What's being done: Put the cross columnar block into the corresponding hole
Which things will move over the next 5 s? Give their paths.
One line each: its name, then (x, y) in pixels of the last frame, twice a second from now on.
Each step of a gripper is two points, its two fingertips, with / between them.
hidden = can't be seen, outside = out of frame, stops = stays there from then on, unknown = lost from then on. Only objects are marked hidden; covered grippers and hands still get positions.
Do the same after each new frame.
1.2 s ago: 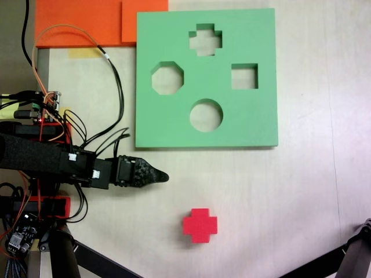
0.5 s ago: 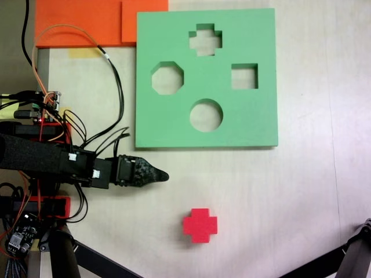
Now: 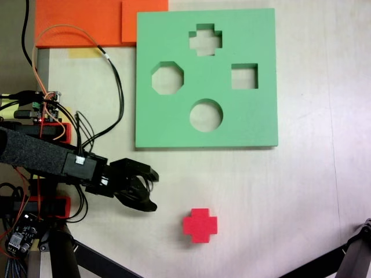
red cross-shaped block: (201, 226) (201, 226) (201, 226) (201, 226) (201, 225) (199, 218) (200, 156) (211, 63) (206, 36) (201, 31) (201, 29)
black robot gripper: (157, 179)/(155, 209) (152, 188)/(149, 221) (177, 202)/(174, 239) (197, 208)/(192, 246) (201, 210)/(196, 243) (201, 206)/(196, 232) (197, 143)/(193, 169) (202, 50)/(201, 77) (198, 24)/(199, 50) (194, 19)/(194, 46) (194, 18)/(194, 45)

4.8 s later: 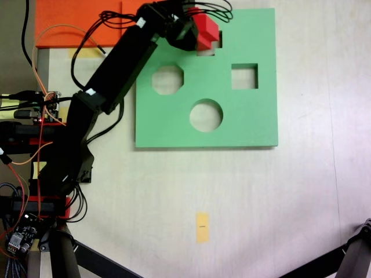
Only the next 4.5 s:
red cross-shaped block: (201, 29) (202, 29) (202, 33) (201, 34) (203, 36) stops
black robot gripper: (194, 18)/(194, 45) (194, 18)/(194, 45) (195, 21)/(195, 48) (194, 22)/(194, 49) (198, 23)/(198, 50) (200, 21)/(200, 55) (202, 45)/(215, 70) (228, 149)/(243, 176) (211, 174)/(221, 192) (180, 175)/(185, 180)

